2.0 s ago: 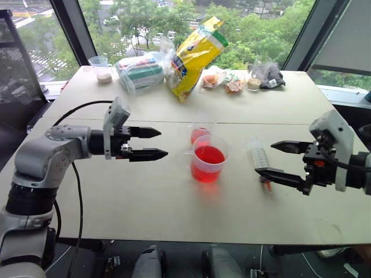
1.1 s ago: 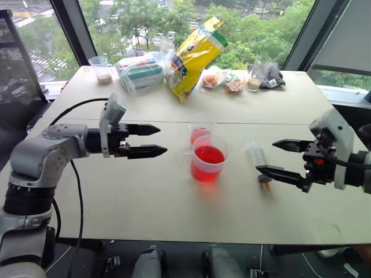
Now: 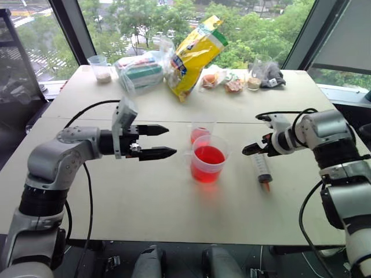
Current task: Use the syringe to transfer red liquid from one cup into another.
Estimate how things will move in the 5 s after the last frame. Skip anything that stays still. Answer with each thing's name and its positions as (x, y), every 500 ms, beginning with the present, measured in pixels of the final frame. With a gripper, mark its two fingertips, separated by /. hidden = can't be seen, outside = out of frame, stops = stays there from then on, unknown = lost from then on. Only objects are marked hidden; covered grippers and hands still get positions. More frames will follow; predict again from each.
clear plastic syringe with orange tip: (260, 162) (264, 161) (251, 121) (234, 71) (216, 129) (213, 134) (214, 135) (212, 138) (213, 137) (213, 136) (214, 131)
left gripper: (177, 151)/(169, 130) (175, 149)/(166, 129) (178, 139)/(170, 119) (181, 126)/(174, 107) (191, 119)/(187, 98) (215, 127)/(214, 104) (224, 128)/(223, 111) (224, 117)/(221, 112) (225, 115)/(221, 110) (225, 112)/(222, 108) (226, 108)/(225, 103)
right gripper: (242, 152)/(248, 147) (247, 152)/(254, 144) (236, 107)/(251, 101) (224, 52)/(246, 48) (205, 118)/(226, 114) (203, 127)/(223, 120) (203, 128)/(223, 122) (201, 128)/(221, 125) (201, 129)/(221, 126) (201, 130)/(221, 126) (201, 127)/(221, 123)

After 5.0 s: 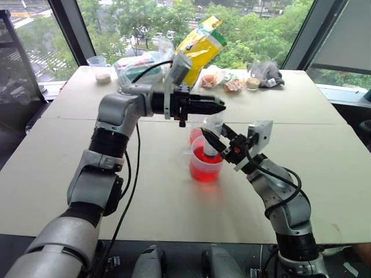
clear plastic syringe with orange tip: (214, 131) (216, 118) (222, 86) (217, 80) (209, 93) (207, 96) (206, 97) (207, 96) (205, 100) (201, 103) (219, 95)
left gripper: (226, 108)/(225, 103) (225, 112)/(217, 88) (189, 108)/(181, 91) (197, 92)/(186, 76) (212, 75)/(199, 60) (219, 80)/(206, 68) (218, 71)/(212, 66) (217, 67)/(212, 64) (213, 74)/(208, 72) (209, 79)/(205, 76) (198, 92)/(192, 84)
right gripper: (201, 127)/(221, 123) (203, 117)/(223, 111) (207, 81)/(231, 75) (204, 73)/(226, 68) (198, 86)/(216, 83) (197, 89)/(214, 86) (197, 90)/(214, 87) (197, 89)/(215, 86) (194, 91)/(212, 87) (191, 94)/(209, 90) (209, 84)/(223, 80)

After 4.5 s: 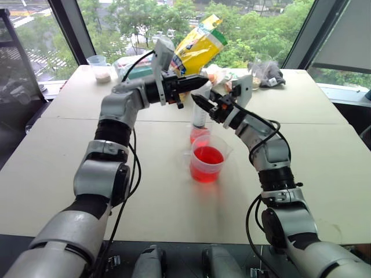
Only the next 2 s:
clear plastic syringe with orange tip: (201, 103) (219, 95) (238, 88) (255, 115) (273, 166)
left gripper: (209, 79)/(205, 76) (198, 92)/(192, 84) (187, 104)/(179, 92) (182, 119)/(173, 105) (181, 129)/(172, 114)
right gripper: (191, 94)/(209, 90) (209, 84)/(223, 80) (227, 75)/(236, 71) (242, 102)/(249, 97) (257, 153)/(265, 148)

